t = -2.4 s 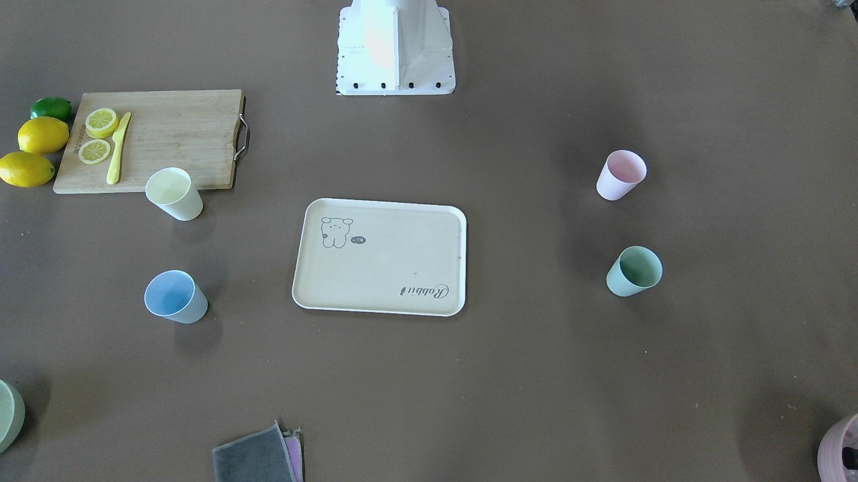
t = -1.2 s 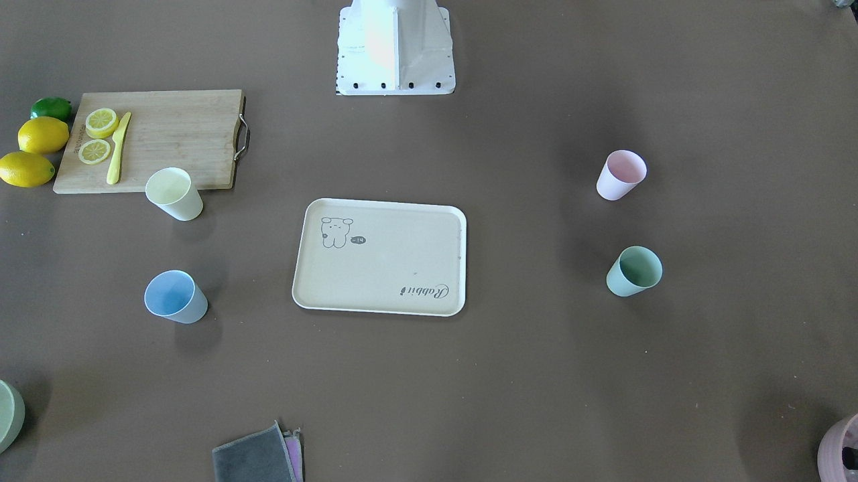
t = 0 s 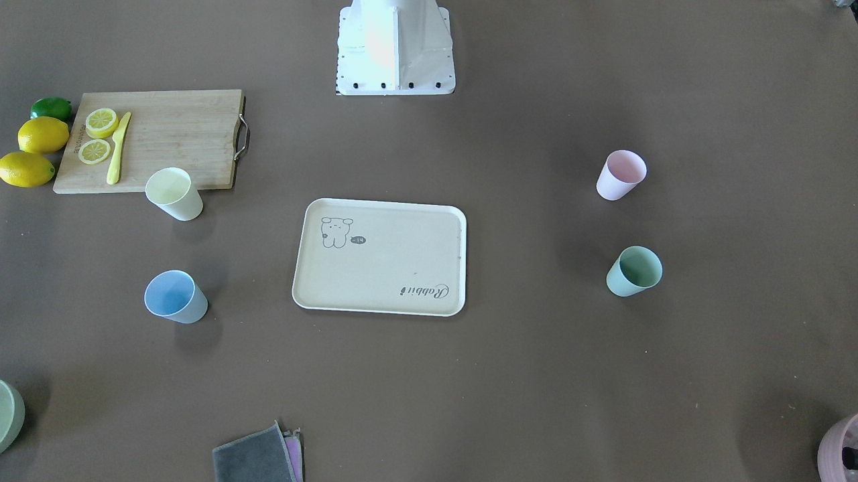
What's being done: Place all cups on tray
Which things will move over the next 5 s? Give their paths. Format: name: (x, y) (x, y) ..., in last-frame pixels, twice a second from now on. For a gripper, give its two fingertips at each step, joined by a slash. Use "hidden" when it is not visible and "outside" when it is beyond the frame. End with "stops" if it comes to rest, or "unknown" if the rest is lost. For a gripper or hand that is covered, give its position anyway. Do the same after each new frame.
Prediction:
pink cup: (621, 175) (621, 175) (621, 175) (621, 175) (621, 175) (621, 175) (620, 176) (614, 178) (571, 181) (527, 191) (506, 194)
robot's left gripper: outside (829, 184)/(780, 171) (723, 184)/(677, 178) (667, 173)/(624, 166) (672, 166)/(630, 159) (667, 172)/(625, 165) (657, 180)/(629, 176) (633, 182)/(631, 182) (590, 186)/(588, 186) (545, 197)/(543, 197) (518, 195)/(516, 196)
robot's right gripper: outside outside outside outside outside outside (28, 174)/outside (49, 177)/outside (71, 184)/(20, 186) (137, 191)/(87, 192) (168, 187)/(120, 187)

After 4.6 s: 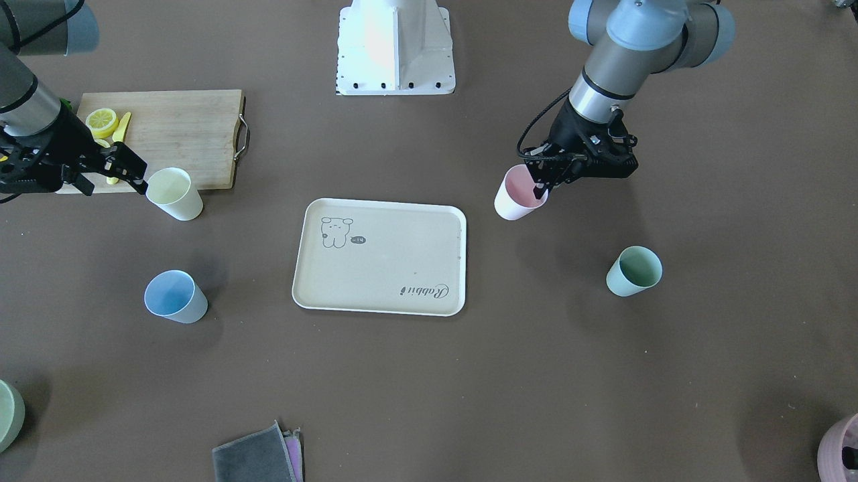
pink cup: (520, 193) (504, 194) (487, 196) (473, 199) (465, 207) (454, 212) (441, 214) stops
pale yellow cup: (174, 194) (174, 194) (174, 194) (176, 192) (182, 184) (191, 180) (201, 180) (221, 178) (277, 178) (325, 196) (332, 204)
robot's left gripper: (539, 197)/(537, 197) (516, 195)/(515, 195) (509, 195)/(507, 195) (493, 201)/(492, 201) (485, 209)/(483, 209) (473, 213)/(472, 213) (459, 215)/(457, 215) (456, 218)/(450, 219) (481, 203)/(436, 200) (574, 226)/(520, 220) (640, 251)/(585, 243)
robot's right gripper: (145, 191)/(95, 192) (170, 186)/(122, 186) (177, 190)/(131, 190) (168, 196)/(159, 197) (171, 190)/(169, 190) (170, 184)/(169, 184) (184, 185)/(183, 185) (209, 184)/(207, 185) (265, 184)/(263, 184) (312, 200)/(310, 201) (321, 210)/(319, 210)

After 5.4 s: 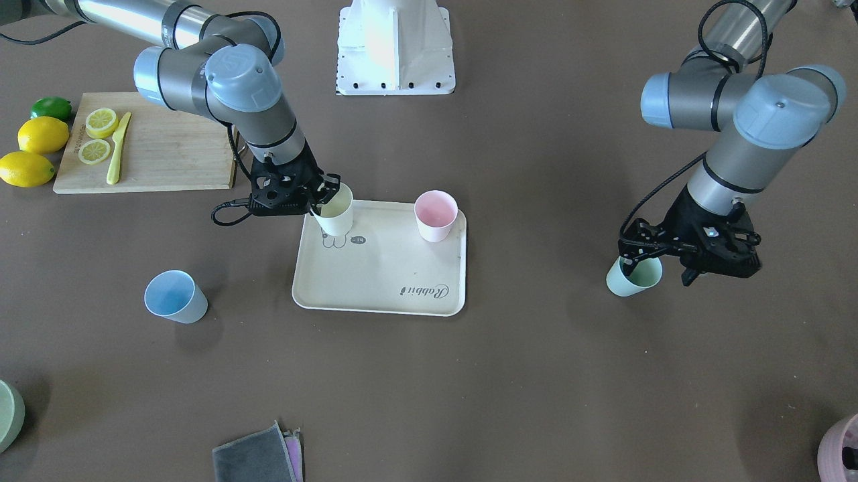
green cup: (634, 270) (634, 270) (634, 270) (634, 270) (634, 270) (632, 270) (585, 269) (538, 268) (491, 267) (470, 258) (450, 250)
robot's left gripper: (679, 281)/(625, 271) (713, 289)/(660, 278) (708, 286)/(656, 277) (698, 284)/(648, 274) (668, 281)/(631, 273) (641, 278)/(640, 278) (600, 291)/(598, 290) (521, 276)/(519, 276) (507, 268)/(505, 268) (496, 264)/(494, 264) (470, 252)/(468, 252)
robot's right gripper: (318, 212)/(316, 212) (314, 213)/(312, 213) (314, 214)/(309, 214) (323, 214)/(294, 215) (311, 216)/(261, 217) (270, 231)/(217, 229) (192, 252)/(132, 255) (163, 286)/(105, 291) (180, 292)/(129, 297) (182, 294)/(168, 295) (176, 298)/(174, 299)

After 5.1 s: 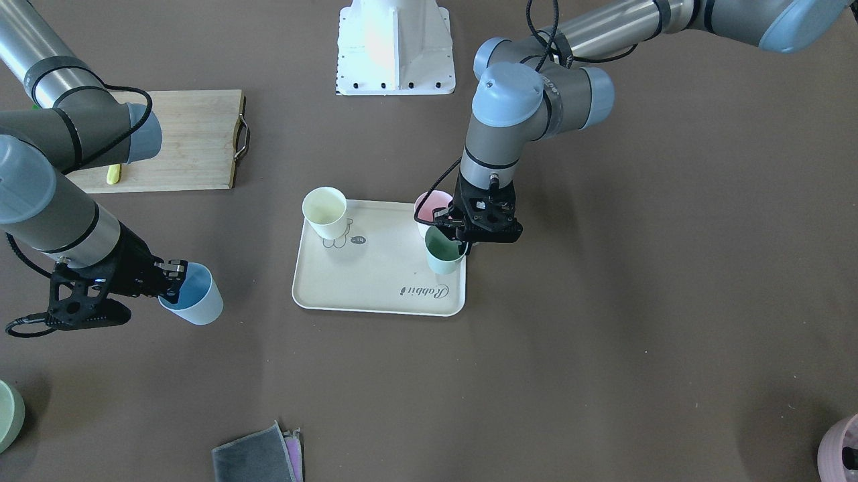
green cup: (445, 248) (441, 259) (438, 270) stops
blue cup: (192, 293) (213, 285) (235, 277) (266, 270) (308, 265) (327, 270) stops
robot's left gripper: (465, 252)/(464, 252) (457, 265)/(455, 265) (456, 278)/(450, 278) (493, 275)/(446, 273) (569, 277)/(513, 269) (608, 277)/(551, 267) (630, 282)/(571, 273) (724, 270)/(662, 257) (850, 258)/(785, 248) outside/(844, 232) outside
robot's right gripper: (176, 298)/(174, 298) (186, 290)/(184, 291) (206, 284)/(204, 284) (251, 272)/(249, 272) (292, 266)/(290, 266) (310, 273)/(308, 273) (326, 282)/(303, 283) (250, 284)/(194, 287) (73, 284)/(11, 283) outside outside

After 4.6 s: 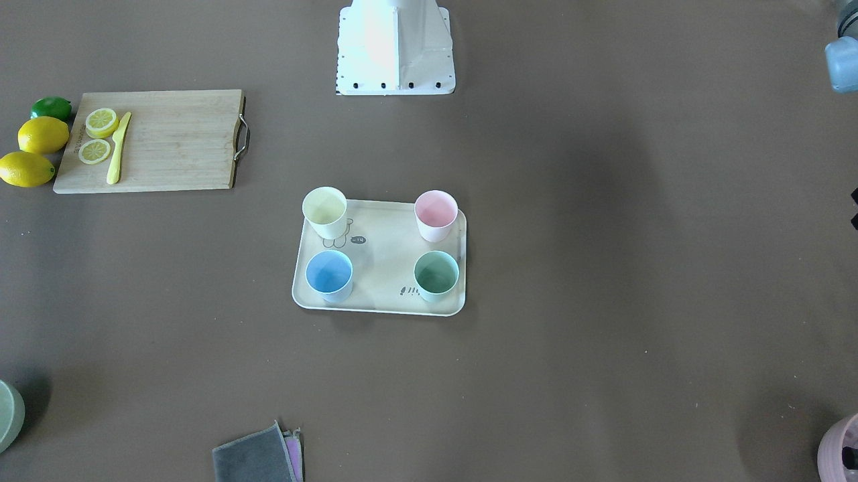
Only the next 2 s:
robot's left gripper: outside/(857, 228) outside outside stops

